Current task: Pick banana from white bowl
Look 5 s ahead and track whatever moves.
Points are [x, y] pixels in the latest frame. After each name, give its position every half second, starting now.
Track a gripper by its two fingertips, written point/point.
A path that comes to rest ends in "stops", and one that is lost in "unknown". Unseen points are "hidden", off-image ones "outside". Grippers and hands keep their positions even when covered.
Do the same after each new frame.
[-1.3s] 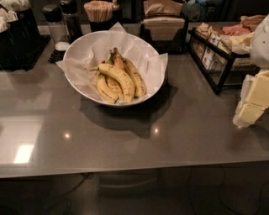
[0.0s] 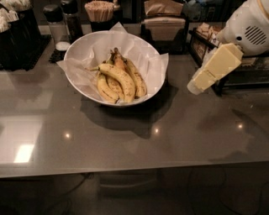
robot gripper: [192, 90]/[196, 77] [186, 90]/[191, 76] [168, 89]/[173, 74] [148, 90]/[155, 74] [136, 90]/[144, 73] [129, 90]/[137, 73] [123, 90]/[132, 73] [115, 90]/[124, 72] [108, 88]/[118, 70] [106, 86]/[117, 69] [105, 83]/[116, 67]

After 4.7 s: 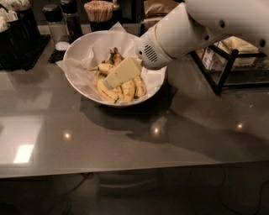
spotted yellow banana: [118, 77] [118, 77] [118, 77] [118, 77] [118, 77] [118, 77] [118, 78] [117, 79] [116, 79] [116, 79] [117, 71]
robot gripper: [106, 86]/[117, 69] [104, 82]/[116, 66] [102, 81]/[117, 66] [101, 83]/[118, 68] [100, 85]/[119, 69] [102, 88]/[120, 71] [105, 88]/[121, 72] [109, 87]/[121, 74] [114, 86]/[120, 76] [114, 86]/[121, 76] [115, 79]/[121, 68]

